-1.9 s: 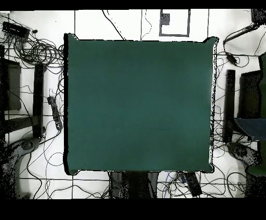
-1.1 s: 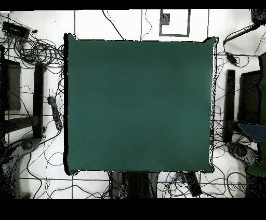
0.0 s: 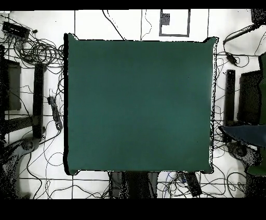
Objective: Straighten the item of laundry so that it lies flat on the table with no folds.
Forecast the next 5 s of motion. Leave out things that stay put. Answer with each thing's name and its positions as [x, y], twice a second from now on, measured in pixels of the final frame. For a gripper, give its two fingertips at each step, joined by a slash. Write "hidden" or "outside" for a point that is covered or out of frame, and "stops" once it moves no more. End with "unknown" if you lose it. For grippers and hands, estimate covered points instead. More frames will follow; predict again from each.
blue jeans: [249, 134] [246, 127] [245, 127] [244, 122] [243, 115] [241, 111] [240, 107] [239, 105] [237, 103] [233, 102] [224, 100]
gripper: outside outside outside outside outside outside outside outside outside outside [256, 94]/[256, 94]

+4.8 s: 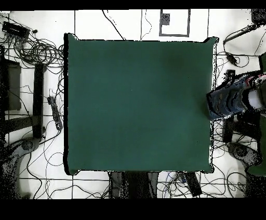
blue jeans: [227, 100] [219, 100] [213, 101] [208, 101] [203, 101] [199, 101] [195, 100] [193, 99] [189, 98] [186, 97] [184, 96]
gripper: [258, 94]/[258, 94] [246, 92]/[246, 92] [235, 90]/[235, 90] [225, 89]/[225, 89] [215, 90]/[215, 90] [201, 90]/[201, 90] [191, 91]/[191, 91] [186, 91]/[186, 91] [177, 89]/[178, 89] [174, 88]/[174, 88] [168, 86]/[168, 86]

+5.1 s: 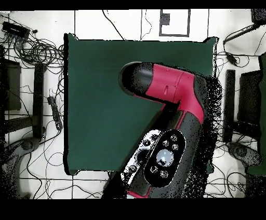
blue jeans: [183, 96] [180, 95] [176, 94] [174, 94] [172, 93] [170, 93] [168, 93] [166, 91] [164, 89] [162, 87] [160, 87]
gripper: [169, 86]/[169, 86] [159, 85]/[159, 85] [151, 85]/[151, 85] [145, 85]/[145, 85] [140, 85]/[140, 85] [132, 87]/[132, 87] [127, 87]/[127, 87] [125, 83]/[125, 83] [118, 77]/[118, 77] [111, 74]/[111, 74] [102, 63]/[102, 73]

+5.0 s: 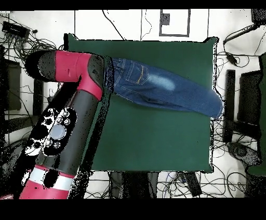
gripper: [100, 62]/[100, 72] [99, 60]/[99, 71] [130, 62]/[128, 74] [140, 61]/[137, 74] [135, 63]/[132, 75] [133, 61]/[130, 74] [131, 53]/[129, 65] [146, 50]/[143, 62] [160, 56]/[157, 67] [171, 61]/[167, 71] [165, 62]/[162, 73]

